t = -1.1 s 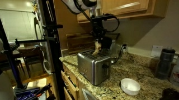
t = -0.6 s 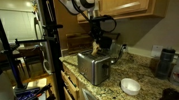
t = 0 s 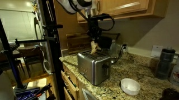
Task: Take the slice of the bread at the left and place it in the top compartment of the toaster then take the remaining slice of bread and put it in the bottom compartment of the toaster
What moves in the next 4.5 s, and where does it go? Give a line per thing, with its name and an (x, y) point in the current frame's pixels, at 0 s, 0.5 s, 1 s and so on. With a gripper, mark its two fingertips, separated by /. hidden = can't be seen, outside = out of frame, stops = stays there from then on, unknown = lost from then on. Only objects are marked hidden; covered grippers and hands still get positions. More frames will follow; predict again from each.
slice of bread: (95, 47) (92, 47) (90, 48) (91, 49) (90, 49) (91, 52) (91, 53) (91, 55) (91, 59) (91, 59)
black robot gripper: (94, 44)/(97, 43) (91, 43)/(94, 42) (89, 44)/(93, 43) (90, 45)/(93, 44) (89, 45)/(93, 44) (90, 48)/(93, 47) (90, 49)/(94, 48) (89, 49)/(96, 48) (88, 48)/(99, 47) (88, 48)/(100, 46)

